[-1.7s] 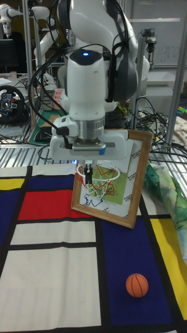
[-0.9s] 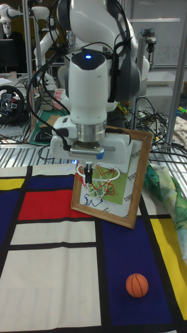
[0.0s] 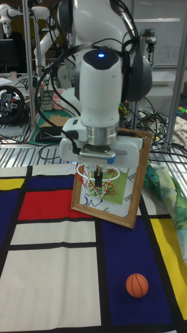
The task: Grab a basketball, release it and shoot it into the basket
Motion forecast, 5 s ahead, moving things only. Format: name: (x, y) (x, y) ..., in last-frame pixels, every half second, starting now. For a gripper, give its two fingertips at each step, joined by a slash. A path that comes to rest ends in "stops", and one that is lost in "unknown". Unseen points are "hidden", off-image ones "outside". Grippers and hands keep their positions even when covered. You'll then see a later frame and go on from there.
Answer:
robot gripper with black fingers: (97, 186)/(100, 187) (105, 192)/(108, 193) (113, 197)/(117, 198) (117, 201)/(123, 202) (116, 202)/(127, 204) (114, 204)/(132, 207) (113, 206)/(137, 209) (112, 207)/(142, 212) (110, 209)/(147, 214) (114, 223)/(151, 230) (118, 238)/(155, 245)

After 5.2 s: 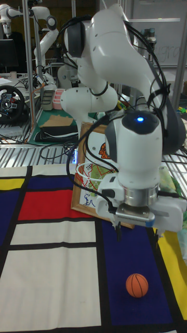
robot gripper with black fingers: (119, 241)/(156, 248) (119, 247)/(156, 255) (119, 253)/(155, 262) (119, 259)/(155, 269) (119, 258)/(154, 269) (120, 261)/(155, 273) (122, 268)/(156, 281) (123, 275)/(157, 289) (124, 278)/(156, 290) (125, 281)/(154, 292) (126, 283)/(153, 293)

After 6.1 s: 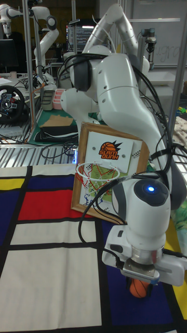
small orange basketball: (140, 286) (135, 275) (130, 264) (126, 256) (124, 248) (122, 241) (121, 236) (121, 237) (120, 232) (117, 224) (108, 200)
robot gripper with black fingers: (128, 289)/(149, 296) (123, 278)/(144, 285) (118, 267)/(139, 274) (115, 258)/(136, 265) (112, 250)/(133, 258) (110, 243)/(131, 250) (109, 238)/(130, 246) (109, 240)/(130, 247) (108, 235)/(129, 242) (105, 227)/(127, 234) (96, 202)/(117, 209)

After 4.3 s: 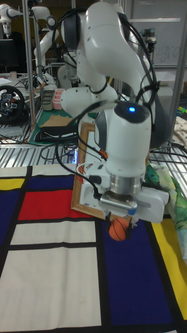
small orange basketball: (119, 229) (112, 210) (102, 185) (98, 174) (98, 172) (97, 171) (96, 162) (93, 150) (93, 146) (96, 151) (84, 186)
robot gripper with black fingers: (107, 232)/(129, 239) (100, 212)/(121, 219) (91, 187)/(111, 193) (87, 176)/(107, 182) (86, 174)/(106, 180) (86, 172)/(106, 178) (85, 163)/(104, 169) (83, 152)/(101, 156) (82, 149)/(100, 152) (86, 153)/(103, 156) (87, 156)/(106, 159)

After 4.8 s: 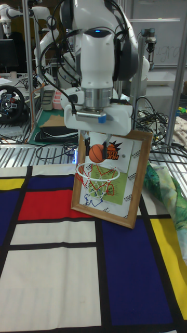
small orange basketball: (98, 153) (64, 234) (30, 315) hidden hidden hidden hidden hidden hidden hidden hidden
robot gripper with black fingers: (87, 155)/(105, 159) (85, 156)/(107, 160) (83, 157)/(109, 162) (83, 155)/(110, 162) (84, 152)/(111, 161) (85, 152)/(112, 160) (86, 151)/(113, 160) (87, 150)/(114, 158) (88, 149)/(114, 158) (89, 148)/(115, 157) (89, 147)/(116, 156)

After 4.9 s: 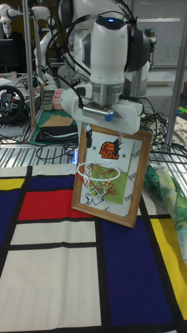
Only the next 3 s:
robot gripper with black fingers: (89, 147)/(115, 156) (89, 148)/(116, 156) (88, 148)/(117, 155) (88, 149)/(117, 154) (88, 149)/(118, 154) stops

